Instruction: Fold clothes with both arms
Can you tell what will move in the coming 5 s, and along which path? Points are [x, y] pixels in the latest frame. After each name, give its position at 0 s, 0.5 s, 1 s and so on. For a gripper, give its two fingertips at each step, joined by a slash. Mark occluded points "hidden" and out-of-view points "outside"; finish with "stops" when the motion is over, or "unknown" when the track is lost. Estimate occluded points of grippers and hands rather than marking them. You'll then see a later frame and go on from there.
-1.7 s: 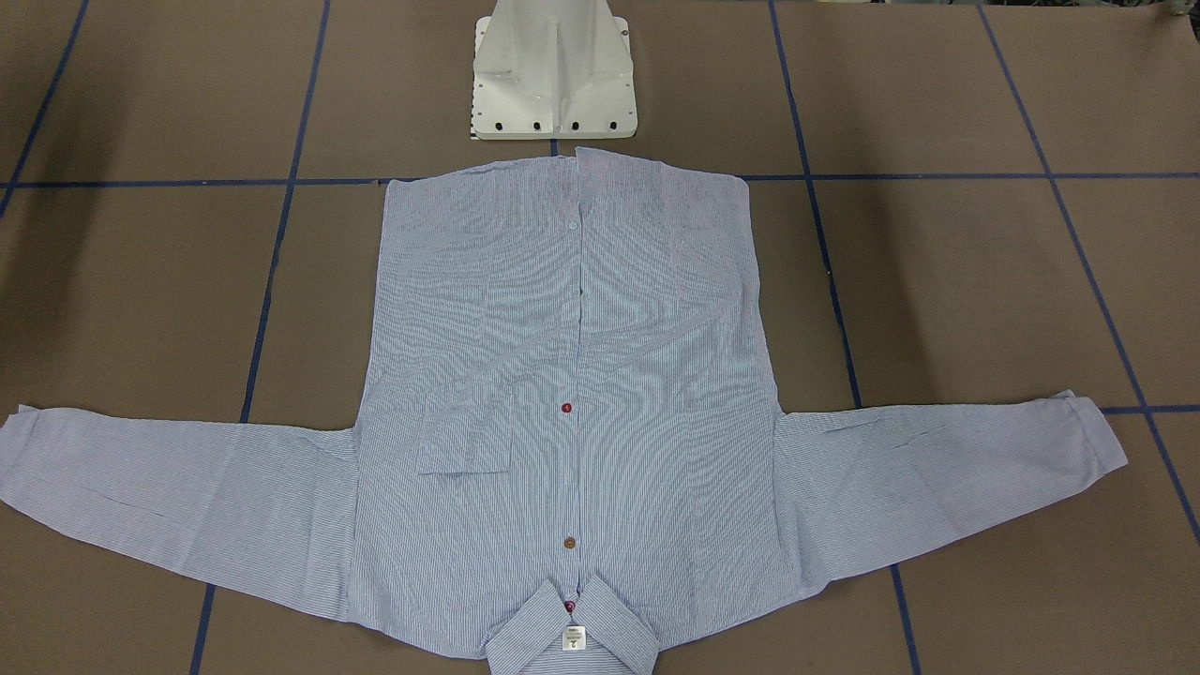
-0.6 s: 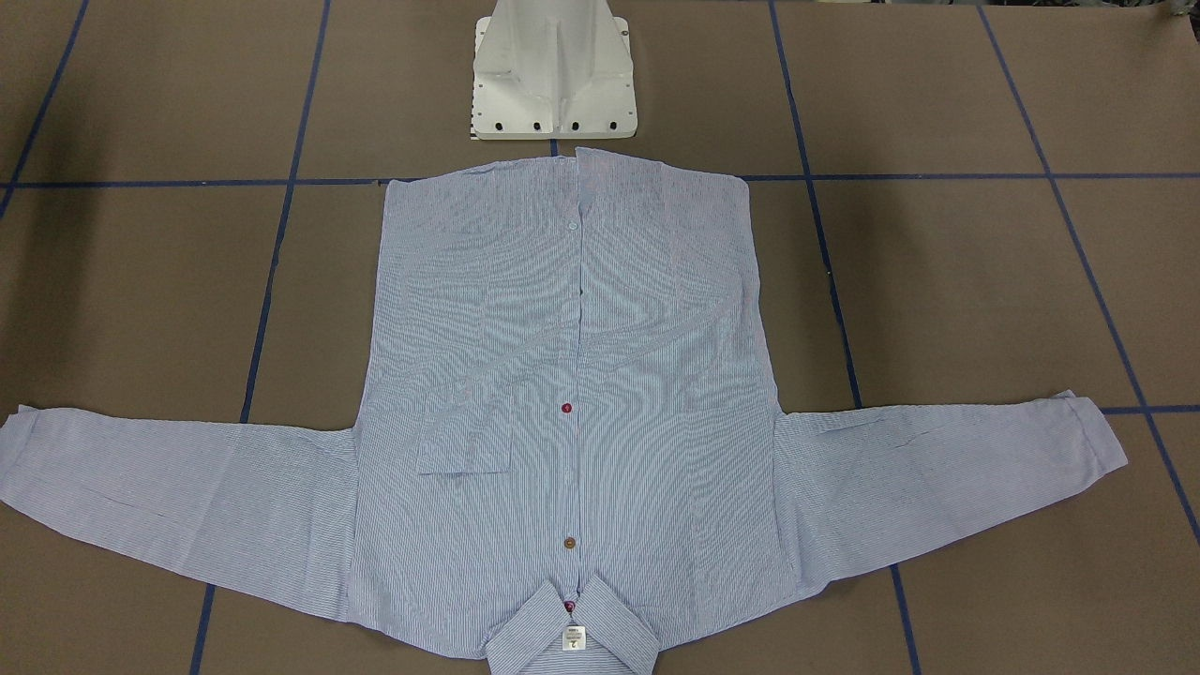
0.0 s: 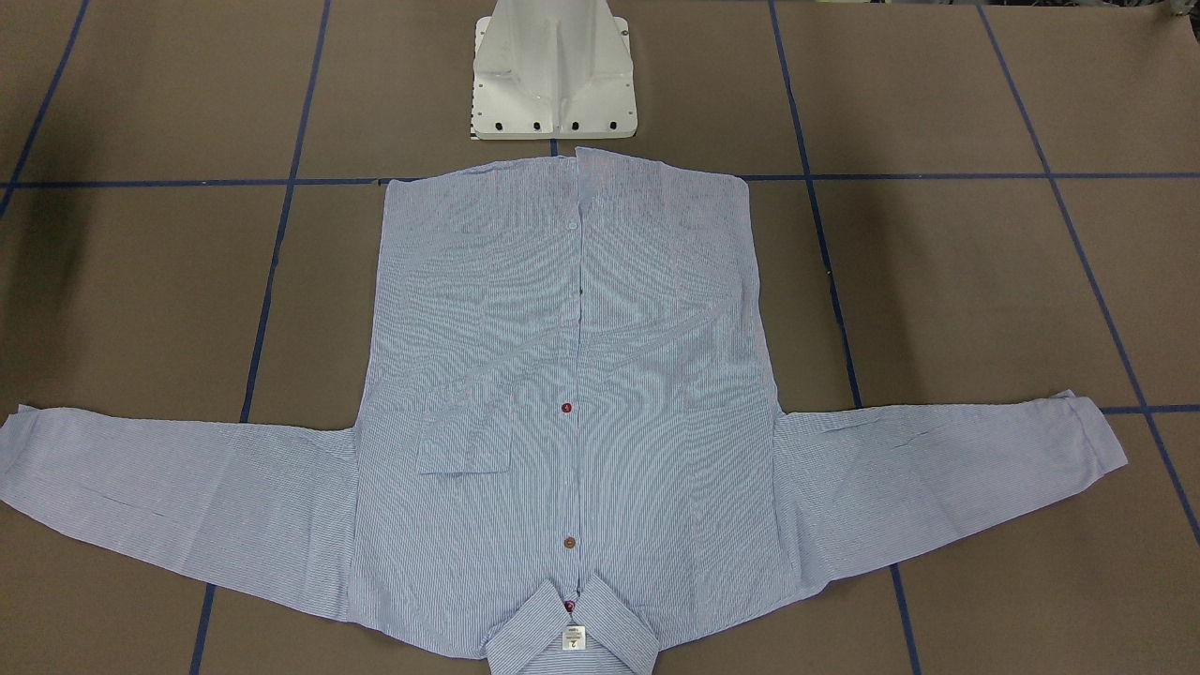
robot's right gripper: outside outside [48, 399]/outside [45, 408]/outside [24, 416]/outside [22, 420]/outside [34, 418]/outside [38, 417]/outside stops

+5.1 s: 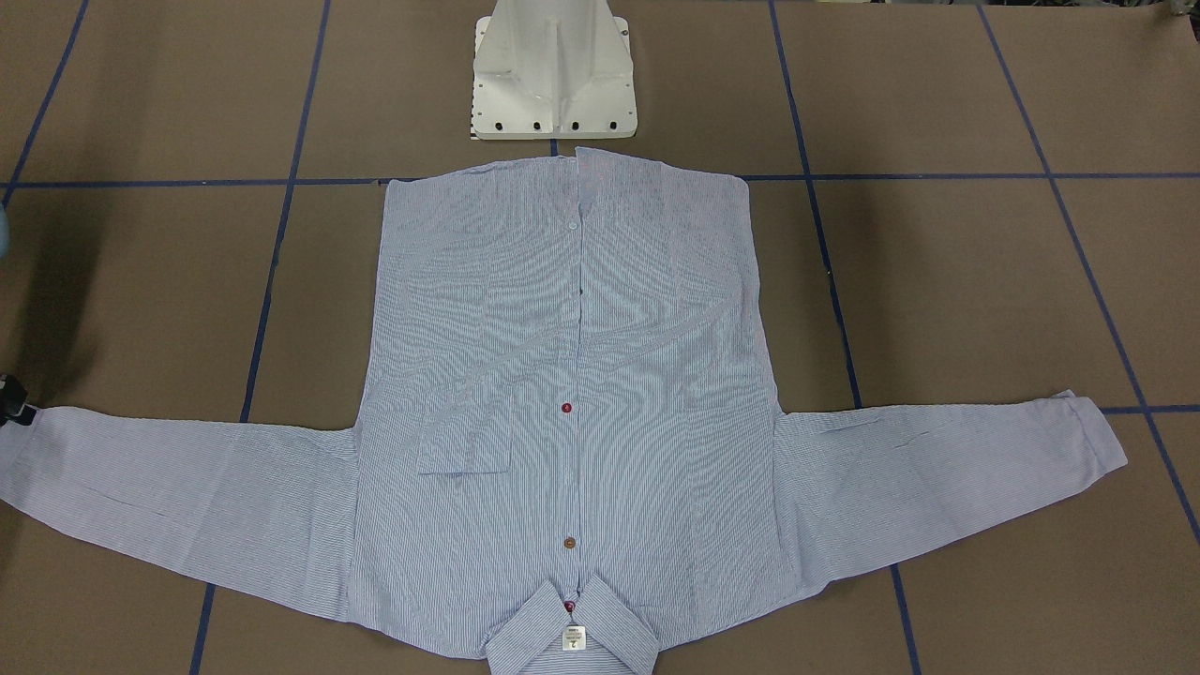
light blue striped shirt: [564, 427] [564, 427] [563, 427] [563, 427] [584, 427] [608, 427] [634, 426] [645, 426] stops
robot's right gripper: [30, 418]/[3, 418] [17, 419]/[16, 419] outside outside [165, 434]/[165, 434] [423, 407]/[423, 408] [603, 408]/[603, 409] [656, 432]/[655, 432] [684, 436]/[683, 437] [683, 437]/[683, 437] [710, 423]/[695, 429]

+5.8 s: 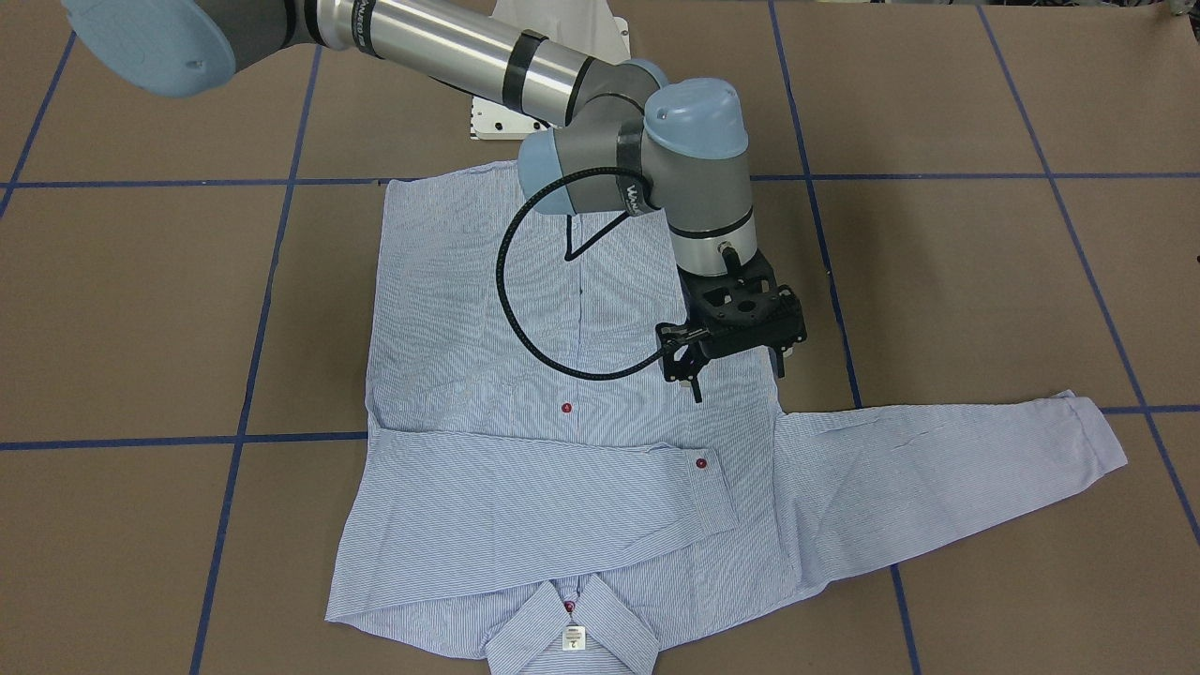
robot's left gripper: outside/[1180, 275] outside/[1135, 350] [1186, 417]/[1125, 416] [1108, 424]/[1064, 425] [1098, 422]/[1057, 423] [1096, 423]/[1055, 423] [1098, 423]/[1057, 423] [1111, 422]/[1069, 424] [1115, 421]/[1074, 422] [1120, 420]/[1080, 423] [1118, 424]/[1088, 426]
robot's right gripper: [774, 365]/[696, 386] [669, 326]/[582, 337] [458, 294]/[371, 302] [343, 291]/[249, 300] [330, 289]/[235, 299] [333, 290]/[239, 299] [340, 288]/[248, 298] stops

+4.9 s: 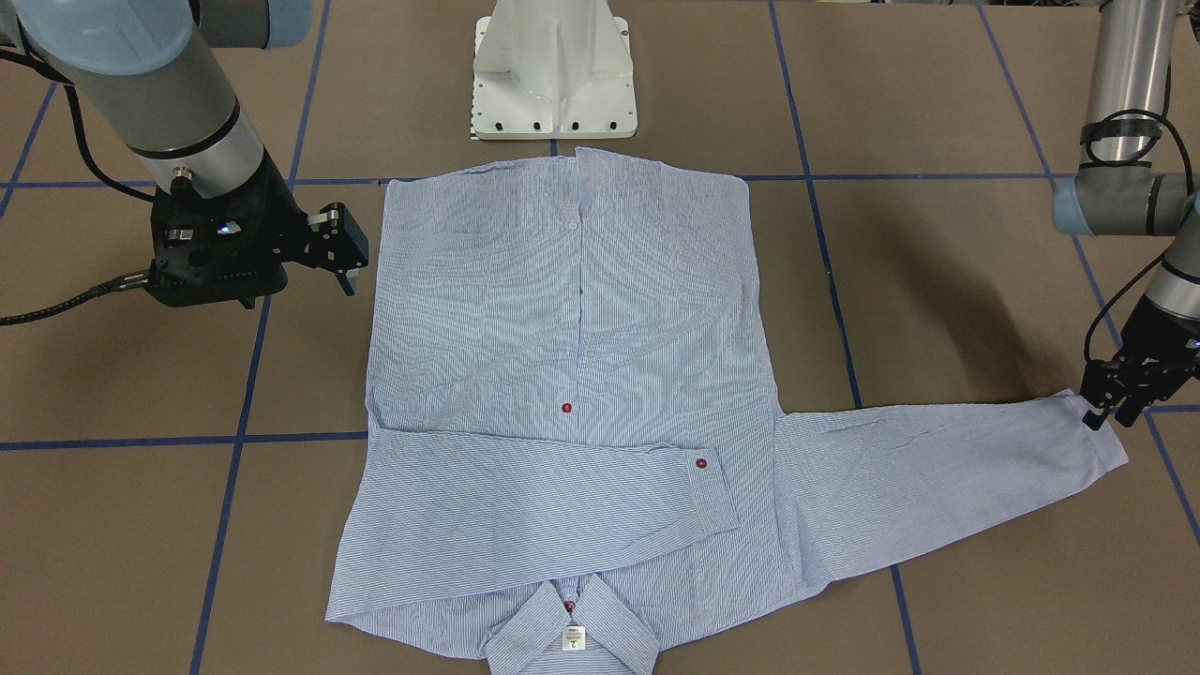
light blue striped shirt: [645, 426] [645, 426] [645, 426] [645, 426] [645, 426] [645, 426] [645, 426] [643, 426] [640, 426] [633, 425] [617, 423]
robot's left gripper: [1120, 423]/[1087, 426] [1117, 425]/[1088, 427] [1114, 425]/[1090, 428] [1113, 426]/[1090, 428] [1111, 427]/[1092, 429] [1107, 428]/[1094, 429] [1100, 429]/[1099, 429] [1093, 436]/[1092, 436] [1072, 451]/[1072, 451] [1038, 459]/[1038, 459] [965, 467]/[965, 468]
robot's right gripper: [348, 290]/[257, 302] [345, 291]/[254, 303] [345, 291]/[253, 303] [344, 291]/[253, 302] [343, 292]/[251, 303] [343, 291]/[251, 303] [341, 292]/[250, 303] [340, 292]/[248, 303] [337, 291]/[246, 302] [331, 285]/[240, 296] [291, 283]/[200, 291]

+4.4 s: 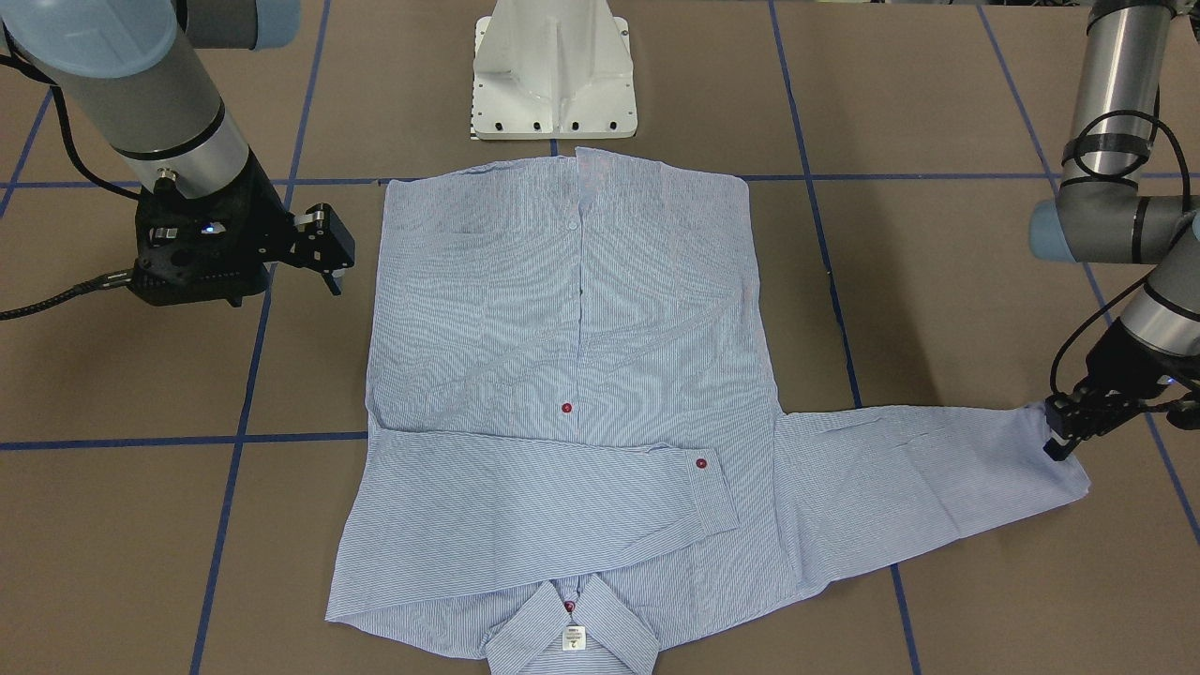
light blue striped shirt: [637, 426] [621, 424] [605, 422] [591, 420] [583, 418] [575, 417] stops
robot's left gripper: [1050, 455]/[1050, 455] [993, 464]/[993, 464] [856, 463]/[855, 463] [700, 423]/[699, 424] [594, 399]/[593, 400] [565, 403]/[564, 403] [517, 391]/[516, 391] [488, 400]/[487, 400] [473, 396]/[473, 397] [483, 378]/[459, 387] [578, 346]/[527, 352]
robot's right gripper: [334, 289]/[243, 299] [309, 283]/[218, 293] [258, 278]/[167, 282] [247, 273]/[155, 276] [241, 273]/[149, 276] [235, 274]/[143, 276] [236, 274]/[144, 276] [237, 273]/[145, 276] [237, 274]/[145, 276] [255, 264]/[168, 267] [295, 257]/[212, 261]

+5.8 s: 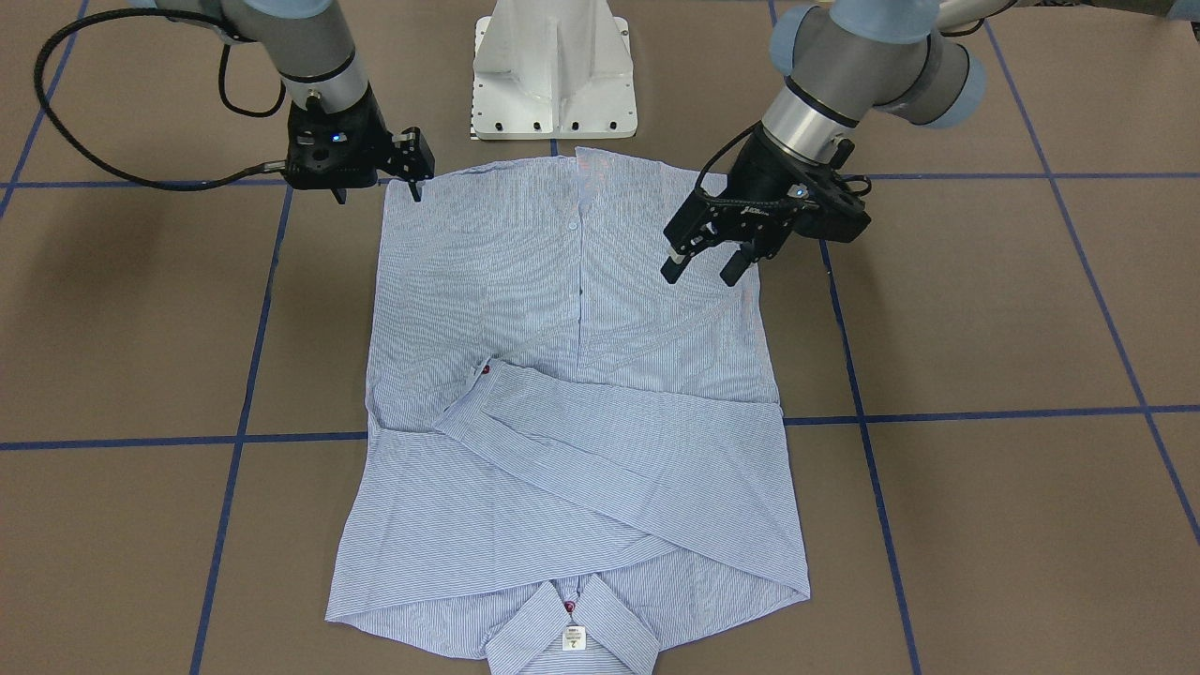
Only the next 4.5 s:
robot's right gripper: [416, 198]/[347, 200] [417, 177]/[356, 179] [411, 185]/[352, 185] [415, 186]/[362, 185] [423, 189]/[377, 188] stops

